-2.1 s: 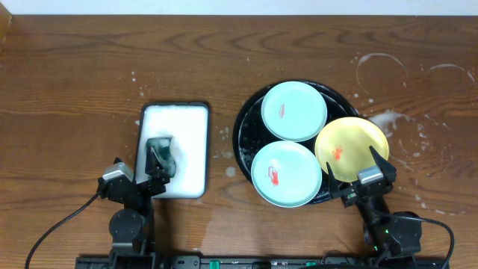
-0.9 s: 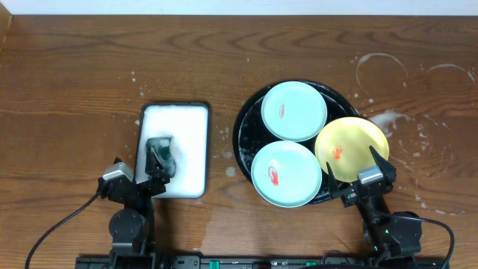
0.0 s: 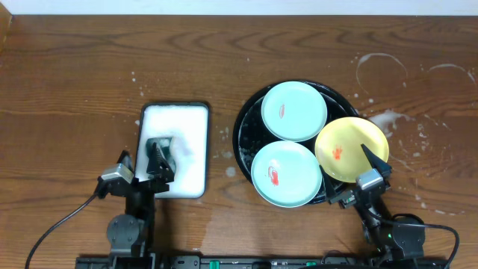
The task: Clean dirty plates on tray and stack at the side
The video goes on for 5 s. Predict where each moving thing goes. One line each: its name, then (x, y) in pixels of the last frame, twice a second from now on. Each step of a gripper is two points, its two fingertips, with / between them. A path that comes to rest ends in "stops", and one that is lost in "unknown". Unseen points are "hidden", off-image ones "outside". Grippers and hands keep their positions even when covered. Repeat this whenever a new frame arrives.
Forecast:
green and yellow sponge: (161, 158) (161, 158) (161, 158) (161, 158) (160, 158) (164, 158) (165, 158) (165, 154) (169, 139) (211, 100) (260, 86)
robot's left gripper: (127, 151)/(154, 144) (126, 138)/(158, 128) (146, 144)/(175, 132) (148, 155)/(173, 147) (159, 154)/(161, 154) (148, 140)/(174, 130) (160, 166)/(175, 161) (164, 153)/(166, 152) (167, 143)/(170, 142) (193, 100)/(195, 99) (266, 90)/(269, 89)
robot's right gripper: (321, 165)/(360, 147) (321, 148)/(358, 127) (300, 114)/(330, 108) (296, 115)/(325, 112) (297, 110)/(326, 106) (297, 109)/(326, 104) (297, 108)/(326, 104) (297, 109)/(326, 104) (297, 109)/(326, 104) (307, 98)/(334, 99) (317, 111)/(331, 112)

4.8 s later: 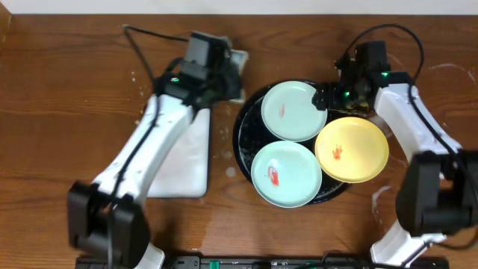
green and yellow sponge: (237, 77) (287, 96) (287, 108) (285, 108) (302, 126) (301, 118) (300, 110) (279, 107) (248, 88) (181, 108) (165, 129)
mint green plate: (294, 111) (294, 111) (294, 112) (291, 112) (291, 114) (290, 115) (288, 116) (288, 116) (287, 115) (292, 107) (301, 103)
mint green plate: (286, 174) (287, 174) (287, 175) (280, 174) (282, 176) (276, 176) (271, 176) (270, 176) stops
yellow plate: (352, 149) (352, 149) (351, 149) (346, 152) (347, 152) (343, 156) (339, 159) (338, 160) (338, 160) (337, 167) (337, 168)
round black tray: (298, 142) (298, 142) (298, 142) (295, 143) (297, 143) (293, 142) (290, 141) stops
robot's left gripper: (238, 81)/(240, 81) (286, 104)/(288, 104) (283, 115)/(285, 114) (272, 111)/(275, 111) (304, 131)/(307, 131) (260, 107)/(262, 106) (292, 108)/(295, 107) (268, 111)/(271, 111) (248, 93)/(251, 93) (167, 111)/(170, 110) (158, 146)/(161, 145)
robot's right gripper: (314, 101)/(339, 104) (323, 112)/(323, 112) (323, 112)/(323, 112) (320, 115)/(320, 115) (320, 115)/(320, 115) (317, 115)/(317, 115) (317, 117)/(317, 117) (317, 117)/(317, 117) (318, 118)/(318, 118) (329, 104)/(329, 104) (325, 91)/(325, 91)

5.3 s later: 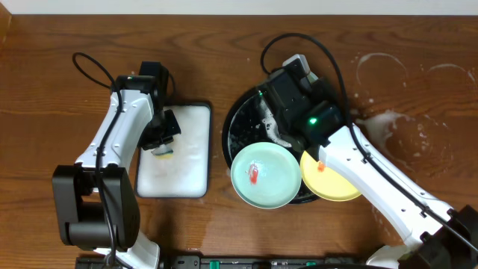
mint green plate: (308, 102) (302, 100) (302, 100) (302, 100) (303, 100) (304, 101) (357, 105) (400, 112) (398, 119) stops
yellow plate: (337, 168) (337, 168) (337, 168) (337, 168) (337, 168) (337, 168) (337, 168) (337, 168) (337, 168) (337, 166) (328, 142)
robot's right gripper: (324, 87)/(324, 87) (323, 85)/(323, 85) (323, 85)/(323, 85) (323, 85)/(323, 85) (323, 84)/(323, 84) (324, 88)/(324, 88) (385, 92)/(385, 92) (432, 134)/(432, 134) (407, 114)/(420, 125) (367, 163)/(384, 170) (369, 160)/(369, 160)

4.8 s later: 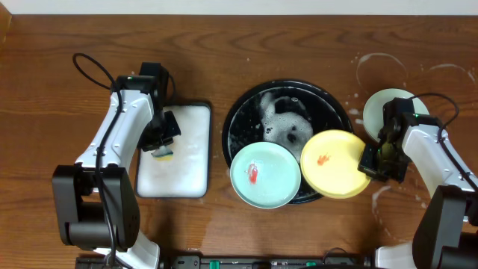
green and yellow sponge: (164, 142) (165, 142) (165, 142) (165, 142) (167, 137) (171, 145) (171, 143) (189, 118) (231, 112) (270, 111) (273, 116)
yellow plate: (336, 164) (317, 110) (282, 116) (282, 116) (281, 117) stops
robot's left gripper: (159, 147)/(162, 146) (162, 147)/(165, 146) (163, 147)/(166, 146) (163, 146)/(166, 145) (164, 140)/(167, 139) (170, 151)/(172, 150) (170, 149)/(173, 148) (175, 127)/(178, 126) (253, 97)/(256, 97) (285, 116)/(287, 115) (260, 124)/(262, 123)
robot's right gripper: (369, 176)/(369, 176) (352, 118)/(352, 118) (315, 122)/(322, 122) (318, 101)/(328, 101) (312, 115)/(312, 115) stops

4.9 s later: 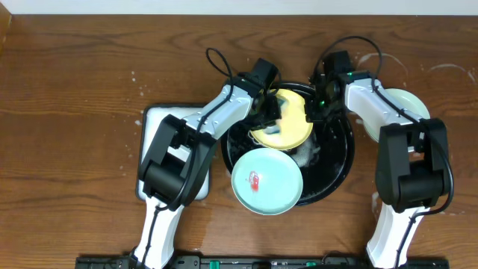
green and yellow sponge: (276, 116) (264, 116) (289, 127) (260, 114) (273, 107) (275, 109) (264, 110) (243, 101) (176, 116) (172, 126) (167, 136)
mint green plate: (267, 182) (264, 182) (264, 182) (263, 181) (254, 173) (257, 176) (258, 178) (261, 183) stops
yellow plate: (280, 120) (279, 120) (279, 120) (279, 120) (279, 116) (279, 117) (278, 118) (275, 121) (278, 123) (290, 115) (301, 106)
robot's left gripper: (268, 124)/(270, 123) (259, 123)/(262, 123) (289, 137)/(292, 136) (252, 121)/(255, 120) (273, 114)/(276, 113) (284, 121)/(287, 120) (253, 113)/(256, 113) (234, 101)/(237, 101) (170, 121)/(173, 120) (161, 144)/(164, 143) (161, 144)/(164, 143)
robot's right gripper: (311, 118)/(311, 118) (310, 119)/(310, 119) (310, 120)/(310, 120) (310, 119)/(310, 119) (310, 119)/(310, 119) (310, 120)/(310, 120) (310, 120)/(310, 120) (306, 122)/(306, 122) (311, 122)/(311, 122) (324, 88)/(324, 88) (324, 83)/(324, 83)

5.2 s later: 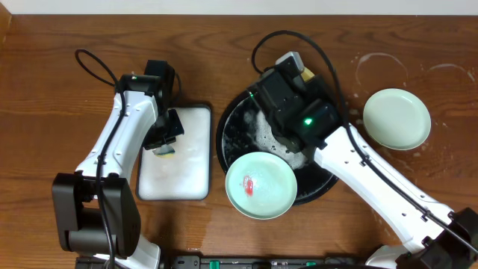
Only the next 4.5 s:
yellow plate: (306, 102) (306, 101) (306, 100) (305, 98) (302, 98) (315, 100) (338, 103) (401, 105) (405, 111) (399, 118)
robot's right gripper: (320, 84)/(320, 84) (322, 83)/(322, 83) (323, 82)/(323, 82) (322, 83)/(322, 83) (321, 83)/(321, 83) (322, 82)/(322, 82) (369, 100)/(369, 100) (445, 120)/(445, 120) (419, 115)/(431, 129) (302, 143)/(319, 141)

